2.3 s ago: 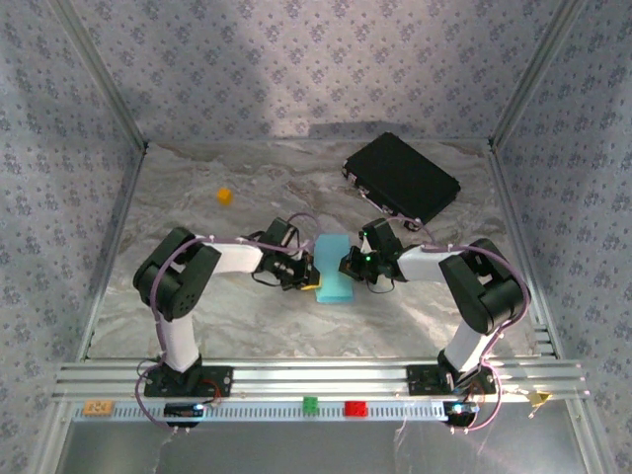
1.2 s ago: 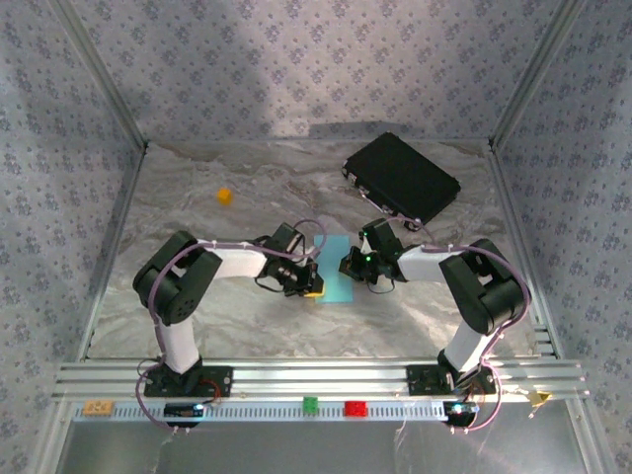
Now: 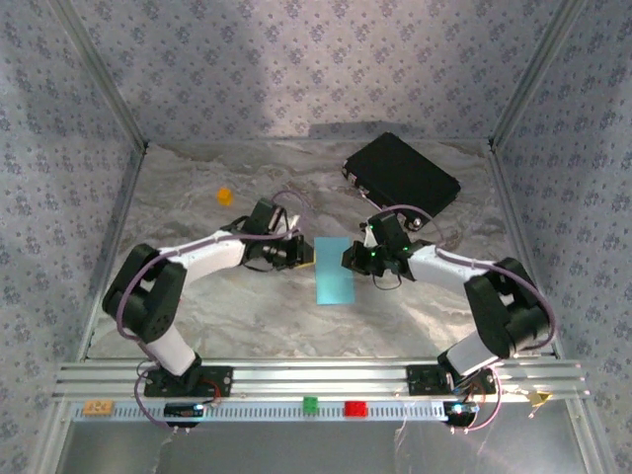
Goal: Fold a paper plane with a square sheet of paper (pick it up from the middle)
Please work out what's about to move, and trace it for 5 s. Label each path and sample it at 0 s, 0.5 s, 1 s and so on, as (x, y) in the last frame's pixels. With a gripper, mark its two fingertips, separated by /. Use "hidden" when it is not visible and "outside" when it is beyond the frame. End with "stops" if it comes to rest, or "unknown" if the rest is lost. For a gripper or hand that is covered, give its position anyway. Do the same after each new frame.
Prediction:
robot's left gripper: (314, 262)/(315, 261) (327, 246)/(329, 245) (324, 248)/(325, 247) (323, 248)/(324, 247) (324, 248)/(324, 247) (324, 248)/(325, 247) (324, 248)/(326, 246) (316, 232)/(329, 226) (326, 255)/(337, 257) (345, 280)/(356, 297) (338, 280)/(348, 299)
robot's right gripper: (343, 263)/(344, 263) (357, 281)/(360, 282) (353, 291)/(361, 295) (347, 291)/(356, 297) (344, 288)/(352, 294) (341, 273)/(348, 279) (343, 275)/(345, 277) (346, 271)/(346, 271) (343, 263)/(346, 267) stops

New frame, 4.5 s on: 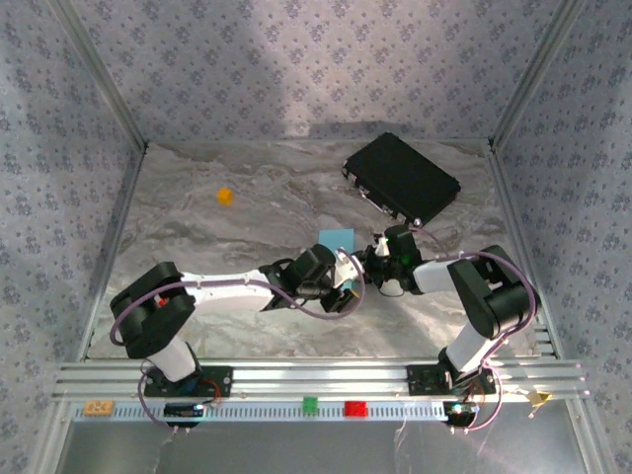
robot's left gripper: (345, 281)/(356, 296) (339, 279)/(349, 299) (340, 279)/(348, 297) (341, 284)/(345, 293) (343, 288)/(343, 289) (341, 283)/(341, 283) (342, 276)/(342, 276) (340, 274)/(340, 274) stops
robot's right gripper: (344, 265)/(346, 268) (343, 264)/(346, 267) (343, 264)/(346, 267) (344, 264)/(346, 267) (345, 263)/(347, 266) (356, 260)/(360, 265) (365, 269)/(366, 270) (346, 278)/(346, 278) (343, 272)/(343, 272) stops

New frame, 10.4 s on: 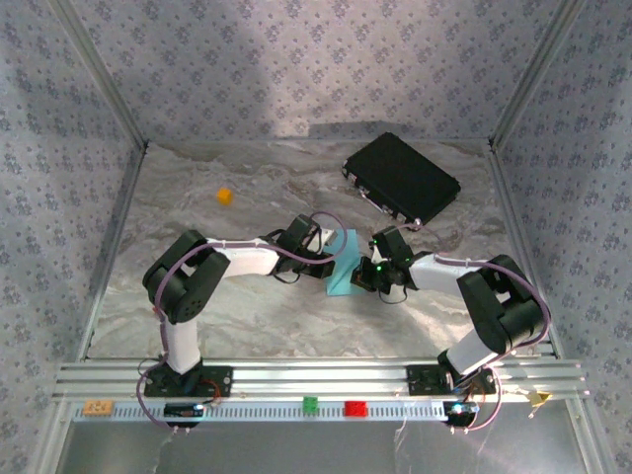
robot's right gripper: (353, 281)/(353, 282) (353, 281)/(353, 281) (353, 281)/(353, 281) (348, 267)/(349, 267) (340, 262)/(340, 263) (344, 271)/(344, 271) (348, 261)/(349, 261) (355, 260)/(356, 260) (360, 260)/(360, 260) (354, 254)/(354, 254) (347, 269)/(347, 269)

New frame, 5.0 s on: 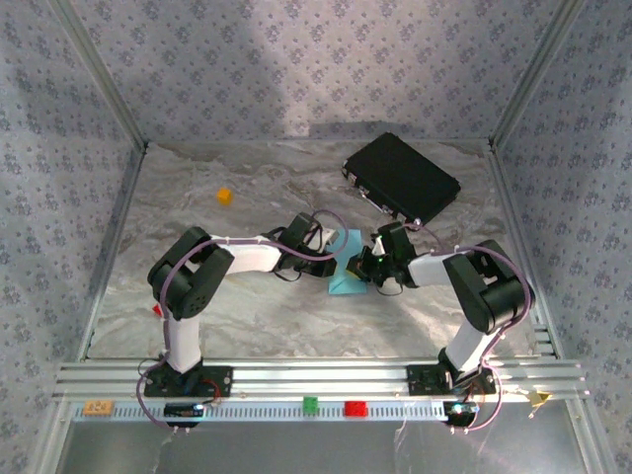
robot's left gripper: (334, 270)/(334, 270) (326, 264)/(332, 265) (344, 276)/(344, 276) (346, 281)/(346, 281) (343, 286)/(343, 286) (339, 291)/(339, 291) (334, 296)/(335, 296) (343, 277)/(344, 277) (340, 285)/(341, 285) stops
robot's right gripper: (347, 269)/(347, 269) (347, 269)/(347, 269) (347, 269)/(347, 269) (347, 268)/(347, 269) (348, 268)/(348, 269) (348, 269)/(348, 269) (348, 269)/(348, 269) (348, 269)/(348, 269) (348, 269)/(349, 269) (348, 271)/(348, 271) (359, 263)/(359, 263)

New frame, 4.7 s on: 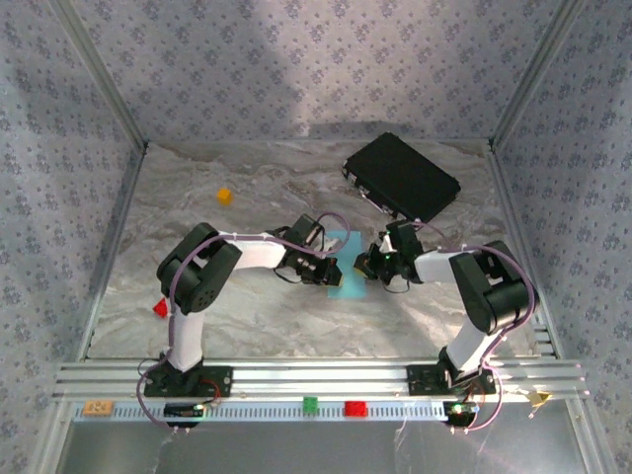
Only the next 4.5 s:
robot's left gripper: (340, 285)/(340, 285) (339, 286)/(339, 286) (338, 287)/(338, 287) (340, 283)/(340, 283) (346, 280)/(346, 280) (337, 288)/(339, 288) (330, 296)/(332, 296) (326, 299)/(326, 300) (339, 284)/(339, 284) (336, 288)/(336, 288)

